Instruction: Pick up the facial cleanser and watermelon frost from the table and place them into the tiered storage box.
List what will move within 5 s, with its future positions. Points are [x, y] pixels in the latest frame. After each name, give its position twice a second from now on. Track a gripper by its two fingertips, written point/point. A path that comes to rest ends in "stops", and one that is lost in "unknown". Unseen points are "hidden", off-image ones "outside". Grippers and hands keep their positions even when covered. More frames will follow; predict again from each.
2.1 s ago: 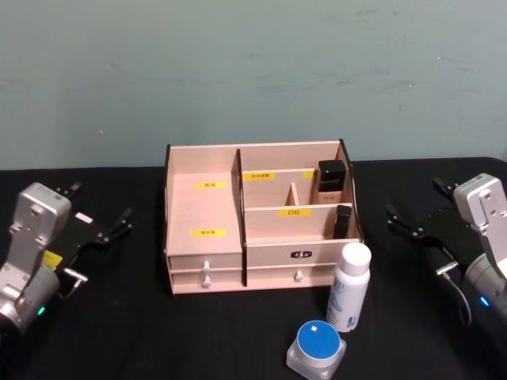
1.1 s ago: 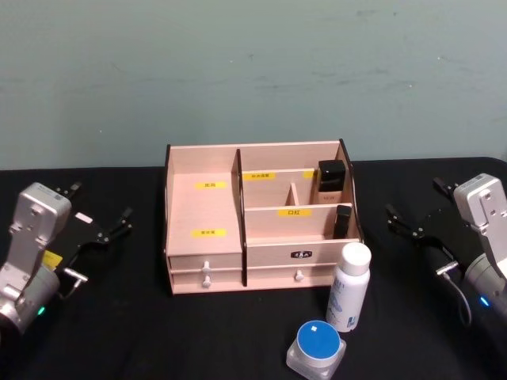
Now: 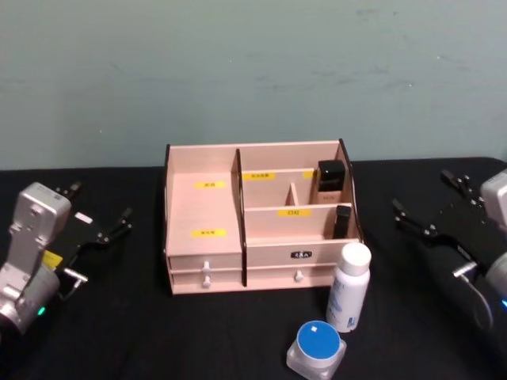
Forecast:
robot's right gripper: [401, 200]/[448, 172] [399, 219]/[449, 184] [386, 263]/[432, 223] [376, 285]/[418, 246] [358, 293]/[397, 256] [347, 291]/[384, 256] [336, 294]/[371, 259] [335, 294]/[370, 260] [330, 294]/[364, 261] [331, 294]/[364, 262] [337, 287]/[357, 267]

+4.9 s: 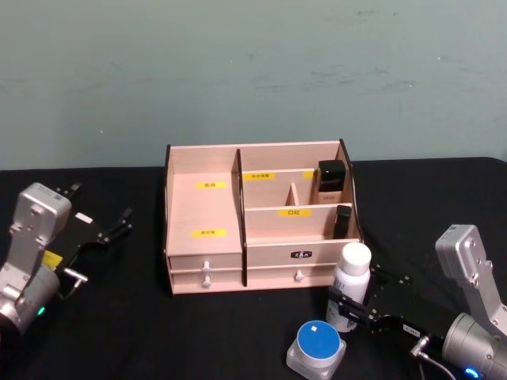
white bottle: [349, 288] [349, 288] [349, 288] [334, 278] [316, 250] [306, 211] [292, 180] [274, 165] [271, 160] [277, 155] [277, 158]
robot's right gripper: [336, 288]/[358, 266] [337, 286]/[357, 267] [337, 286]/[357, 267] [320, 280]/[340, 259] [301, 252]/[321, 228] [294, 207]/[314, 183] [276, 179]/[297, 156] [260, 165]/[280, 145] [257, 160]/[277, 141] [265, 154]/[285, 136] [264, 157]/[284, 141]

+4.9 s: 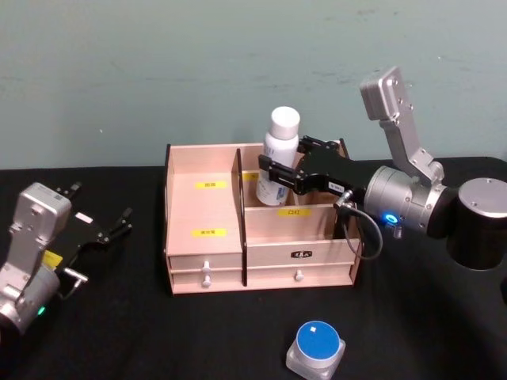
white bottle: [278, 157] [271, 162] [270, 160] [273, 151] [272, 151] [270, 152] [271, 159] [272, 169] [270, 174] [266, 179] [265, 182]
robot's right gripper: [266, 156]/[285, 139] [259, 162]/[278, 145] [258, 159]/[277, 142] [261, 149]/[281, 132] [259, 150]/[278, 134] [258, 150]/[277, 135] [259, 157]/[278, 141] [260, 170]/[278, 155] [260, 178]/[278, 163] [259, 178]/[278, 163] [258, 170]/[290, 144]

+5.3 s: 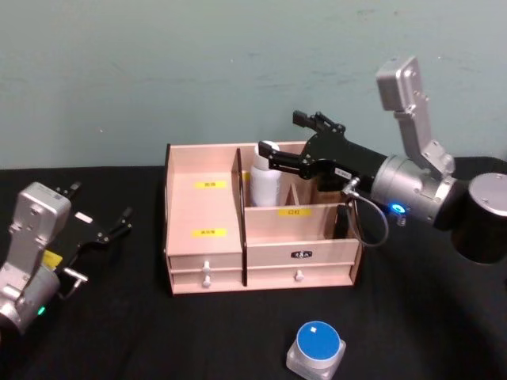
robot's right gripper: [265, 144]/[299, 114] [274, 199]/[306, 159] [285, 298]/[313, 248] [293, 343]/[321, 293] [307, 363]/[335, 315] [318, 351]/[347, 307] [312, 346]/[341, 305] [304, 351]/[332, 310] [301, 352]/[329, 312] [299, 354]/[326, 315] [295, 359]/[321, 320]

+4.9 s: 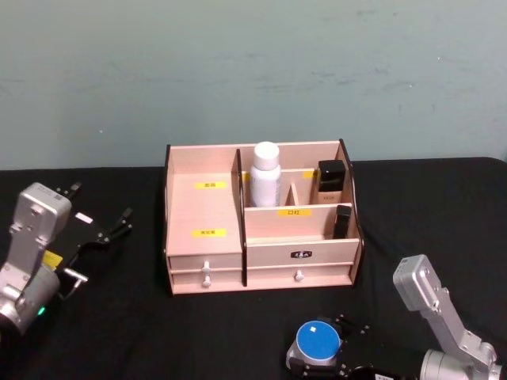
clear jar with blue lid: [316, 351] [316, 351] [314, 350] [312, 348] [306, 336] [284, 292] [256, 250] [237, 231] [224, 221] [213, 213] [211, 214]
robot's right gripper: [295, 358]/[322, 319] [295, 361]/[322, 322] [296, 357]/[318, 325] [296, 356]/[318, 325] [290, 340]/[311, 308] [269, 293]/[291, 262] [236, 245]/[260, 217] [217, 222]/[242, 197] [205, 211]/[230, 187] [195, 213]/[220, 189] [193, 213]/[218, 190]

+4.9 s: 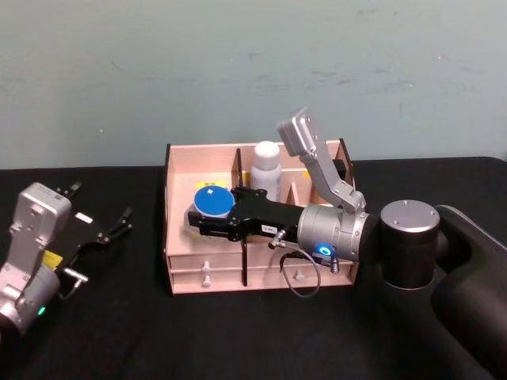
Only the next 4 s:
robot's right gripper: [194, 213]/[219, 190] [194, 213]/[218, 191] [192, 216]/[216, 194] [190, 218]/[217, 194] [196, 191]/[228, 161] [211, 188]/[242, 152] [283, 215]/[315, 180] [308, 229]/[342, 196] [313, 235]/[347, 204]

